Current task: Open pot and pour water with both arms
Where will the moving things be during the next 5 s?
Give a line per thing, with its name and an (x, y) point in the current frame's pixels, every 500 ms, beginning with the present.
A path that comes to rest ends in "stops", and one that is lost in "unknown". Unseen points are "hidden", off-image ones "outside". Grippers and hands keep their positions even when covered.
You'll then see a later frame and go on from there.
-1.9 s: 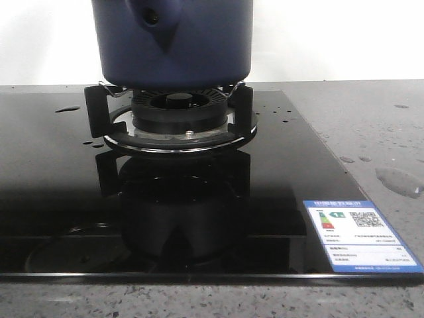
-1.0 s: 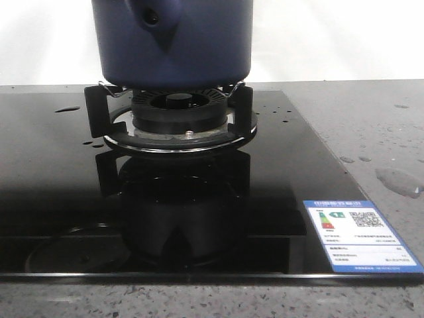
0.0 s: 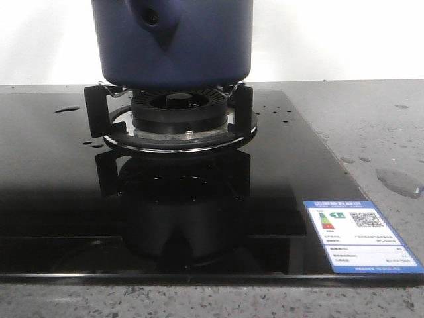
light blue bowl: hidden (389, 44) (391, 83) (391, 99) stops

